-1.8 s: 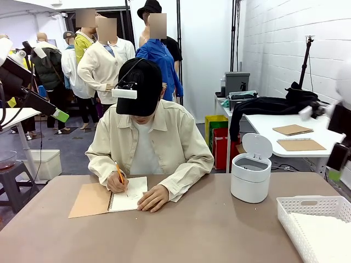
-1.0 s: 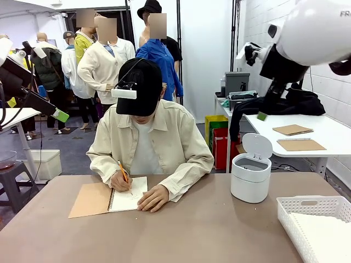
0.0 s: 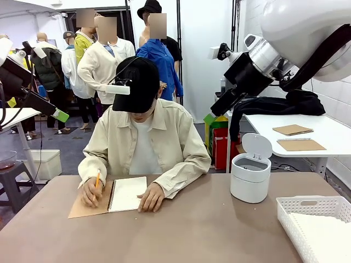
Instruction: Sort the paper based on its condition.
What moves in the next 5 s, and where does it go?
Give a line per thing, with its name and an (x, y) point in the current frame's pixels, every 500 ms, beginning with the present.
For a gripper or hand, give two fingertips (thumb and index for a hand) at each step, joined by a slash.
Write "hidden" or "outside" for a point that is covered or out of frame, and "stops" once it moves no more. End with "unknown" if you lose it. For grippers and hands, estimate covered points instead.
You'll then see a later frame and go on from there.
white notebook sheet: (128, 194) (131, 194) (134, 194) (134, 191) (133, 188) (134, 187) (136, 187) (140, 181) (142, 177) (135, 176) (140, 193)
orange pencil: (97, 185) (104, 187) (111, 188) (111, 189) (110, 189) (110, 189) (110, 189) (110, 189) (114, 183) (116, 174) (109, 175)
hand on the left: (101, 193)/(98, 205) (107, 195)/(103, 206) (113, 197)/(108, 207) (113, 198)/(108, 207) (113, 198)/(108, 207) (113, 198)/(108, 207) (113, 198)/(108, 207) (112, 198)/(107, 207) (119, 189)/(117, 198) (125, 175)/(126, 183) (117, 175)/(115, 183)
hand on the right: (138, 197)/(139, 210) (141, 196)/(140, 208) (144, 196)/(141, 207) (144, 191)/(141, 196) (144, 186)/(141, 185) (146, 190)/(143, 192) (147, 188)/(144, 184) (151, 184)/(151, 185) (153, 181)/(154, 185) (150, 179)/(149, 184) (157, 184)/(158, 187)
robot's right gripper: (220, 114)/(206, 122) (221, 113)/(208, 122) (221, 113)/(207, 122) (219, 108)/(205, 114) stops

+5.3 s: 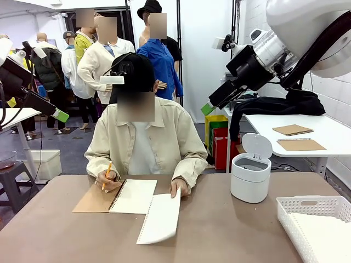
white notebook sheet: (161, 218) (188, 167) (186, 166) (186, 165) (186, 166) (187, 167) (187, 167) (188, 168) (190, 167) stops
orange pencil: (107, 176) (107, 175) (115, 180) (126, 180) (128, 183) stops
hand on the left: (114, 176)/(110, 184) (114, 175)/(114, 184) (124, 181)/(122, 189) (130, 183)/(130, 189) stops
hand on the right: (173, 197)/(178, 196) (185, 167)/(182, 173) stops
robot's right gripper: (218, 108)/(203, 112) (218, 108)/(203, 112) (218, 108)/(203, 112) (218, 111)/(203, 114) (229, 145)/(210, 140) (226, 167)/(203, 154) (222, 169)/(200, 153) (208, 175)/(191, 153) (204, 183)/(189, 161) (200, 183)/(188, 162) (195, 177)/(190, 167)

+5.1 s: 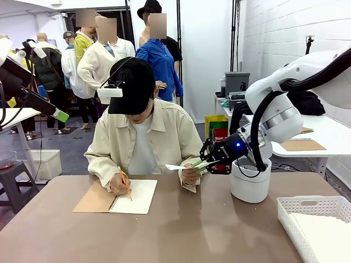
white notebook sheet: (191, 166) (192, 166) (204, 161) (223, 154) (260, 134) (294, 148) (325, 173) (326, 175) (326, 184) (330, 195) (327, 207)
hand on the right: (186, 165)/(183, 173) (186, 166)/(183, 173) (186, 166)/(182, 173) (184, 167)/(181, 172) (182, 168)/(179, 172) stops
robot's right gripper: (195, 174)/(191, 168) (193, 170)/(193, 170) (193, 163)/(193, 163) (209, 149)/(209, 149) (253, 125)/(253, 125) (292, 139)/(292, 139) (323, 165)/(323, 165) (326, 170)/(325, 170) (320, 182)/(320, 182) (329, 193)/(329, 193) (334, 205)/(333, 205)

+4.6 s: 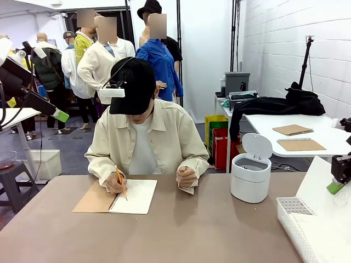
white notebook sheet: (331, 197) (326, 209) (322, 222) (319, 229) (320, 228) (322, 228) (325, 231) (327, 238) stops
white notebook sheet: (134, 196) (134, 196) (134, 196) (134, 196) (134, 196) (134, 196) (134, 196) (134, 194) (134, 192) (135, 190) (136, 189)
orange pencil: (121, 182) (122, 182) (123, 182) (125, 183) (115, 183) (101, 186) (103, 191) stops
hand on the left: (126, 184)/(124, 191) (127, 184)/(126, 190) (128, 184)/(127, 190) (129, 184)/(129, 190) (120, 184)/(118, 191) (105, 189)/(101, 197) (107, 197)/(102, 207) (108, 198)/(103, 208) stops
hand on the right: (180, 169)/(177, 173) (180, 169)/(176, 173) (179, 169)/(176, 173) (179, 169)/(176, 173) (171, 174)/(169, 180) (151, 190)/(149, 200) (140, 203)/(135, 213) (140, 200)/(137, 206) (142, 197)/(139, 200) (143, 194)/(140, 198) (146, 185)/(144, 192)
robot's right gripper: (333, 193)/(332, 193) (332, 210)/(332, 210) (318, 226)/(318, 226) (314, 222)/(314, 221) (321, 223)/(321, 223) (343, 226)/(327, 224) outside/(335, 216) outside/(339, 199) outside/(329, 185) outside/(332, 187) (316, 167)/(294, 166)

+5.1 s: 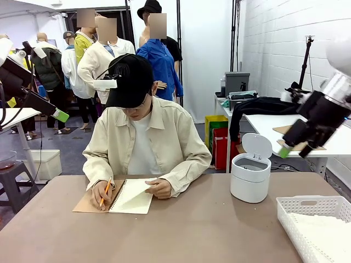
white notebook sheet: (137, 190) (147, 179) (146, 179) (142, 181) (138, 182) (153, 178) (187, 167) stops
orange pencil: (105, 192) (106, 193) (106, 191) (106, 187) (107, 183) (110, 182) (115, 183) (116, 182) (118, 184) stops
hand on the left: (110, 199)/(105, 208) (110, 199)/(105, 209) (109, 198)/(103, 208) (111, 191)/(107, 200) (114, 184)/(110, 192) (117, 180)/(117, 189) (122, 181)/(125, 191) (122, 181)/(126, 191) (124, 183)/(127, 192) stops
hand on the right: (146, 182)/(145, 191) (160, 182)/(154, 187) (161, 182)/(154, 188) (159, 181)/(153, 186) (157, 180)/(153, 185) (163, 176)/(161, 181) (178, 168)/(175, 175) stops
robot's right gripper: (305, 160)/(285, 159) (260, 134)/(247, 136) (230, 114)/(218, 116) (217, 104)/(203, 107) (208, 107)/(194, 111) (208, 107)/(194, 110) (208, 107)/(194, 110) (208, 107)/(194, 110) (208, 107)/(194, 110) (208, 107)/(194, 110) (219, 130)/(201, 125)

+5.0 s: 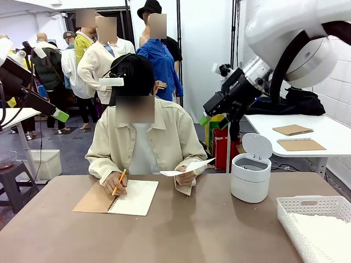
white notebook sheet: (188, 168) (189, 169) (189, 170) (189, 170) (190, 171) (190, 171) (191, 171) (191, 170) (191, 168) (196, 166) (209, 154)
orange pencil: (119, 182) (118, 186) (114, 164) (125, 184) stops
hand on the left: (126, 184)/(125, 193) (124, 193)/(118, 200) (117, 167)/(118, 176) (132, 188)/(132, 195) (132, 188)/(132, 195) (132, 189)/(132, 195) (132, 189)/(132, 195) (131, 189)/(130, 195) (131, 189)/(130, 195) (132, 188)/(131, 194) (133, 187)/(133, 193)
robot's right gripper: (219, 130)/(201, 125) (228, 162)/(205, 152) (220, 182)/(198, 167) (219, 182)/(197, 167) (207, 180)/(190, 161) (200, 180)/(184, 159) (199, 180)/(184, 160) (195, 175)/(188, 166) (192, 170)/(192, 170) (191, 167)/(191, 167) (204, 150)/(204, 150)

